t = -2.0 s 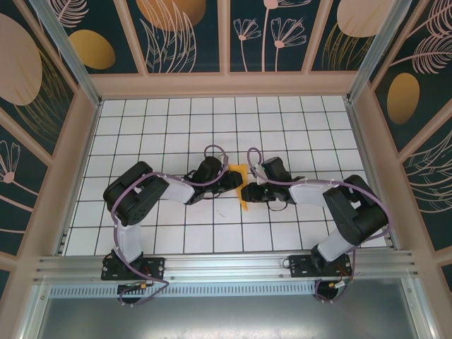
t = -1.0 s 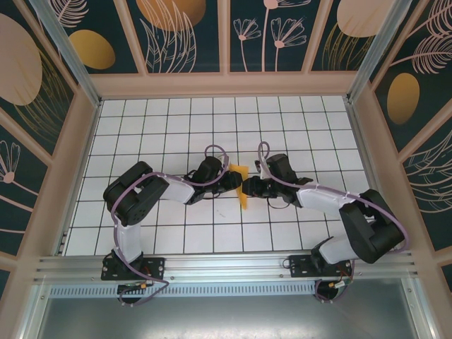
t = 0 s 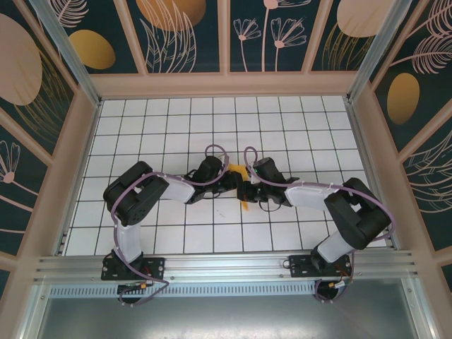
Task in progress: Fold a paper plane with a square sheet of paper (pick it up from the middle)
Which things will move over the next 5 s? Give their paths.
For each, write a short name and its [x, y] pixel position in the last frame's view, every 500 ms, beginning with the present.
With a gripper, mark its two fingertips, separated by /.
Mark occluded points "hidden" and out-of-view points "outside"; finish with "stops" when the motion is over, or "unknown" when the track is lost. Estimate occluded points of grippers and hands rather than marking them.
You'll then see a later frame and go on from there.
robot's left gripper: [237, 181]/[242, 180] [237, 181]/[242, 180] [237, 181]/[242, 180] [240, 178]/[247, 176] [244, 182]/[247, 180] [239, 180]/[242, 178] [239, 180]/[242, 178] [220, 159]/[224, 158] [243, 156]/[245, 155] [245, 181]/[247, 180] [246, 180]/[247, 180]
robot's right gripper: [238, 195]/[238, 195] [240, 196]/[241, 196] [243, 197]/[243, 197] [245, 197]/[245, 197] stops

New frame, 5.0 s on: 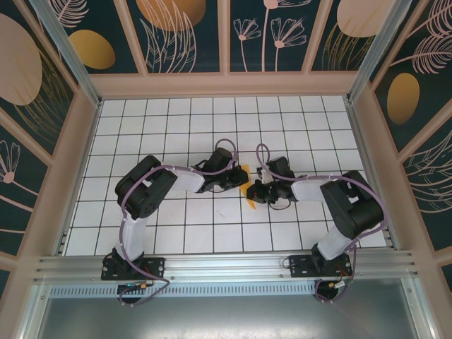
orange folded paper: [243, 181] [244, 181] [244, 180] [244, 179] [242, 179] [239, 178] [236, 177] [234, 177] [230, 170] [231, 166] [232, 164]
robot's left gripper: [246, 180]/[247, 180] [246, 180]/[247, 180] [246, 180]/[247, 180] [246, 178]/[247, 178] [246, 178]/[247, 178] [239, 172]/[245, 171] [213, 172]/[223, 167] [209, 173]/[219, 167] [192, 169]/[203, 162] [191, 172]/[202, 165] [192, 174]/[203, 167]
robot's right gripper: [247, 198]/[247, 198] [249, 201]/[250, 201] [250, 202]/[251, 202] [244, 196]/[245, 196] [249, 206]/[250, 206] [259, 181]/[261, 182] [245, 177]/[252, 178] [233, 184]/[235, 184] [234, 164]/[234, 164] [233, 164]/[237, 164] [227, 156]/[241, 155]

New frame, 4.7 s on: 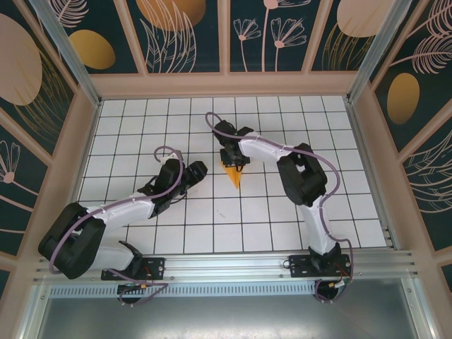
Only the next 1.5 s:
robot's left gripper: [193, 173]/[203, 166] [182, 171]/[198, 162] [126, 166]/[151, 155] [125, 160]/[151, 156]
robot's right gripper: [231, 163]/[237, 162] [235, 133]/[261, 132] [317, 162]/[340, 171] [302, 157]/[325, 161]

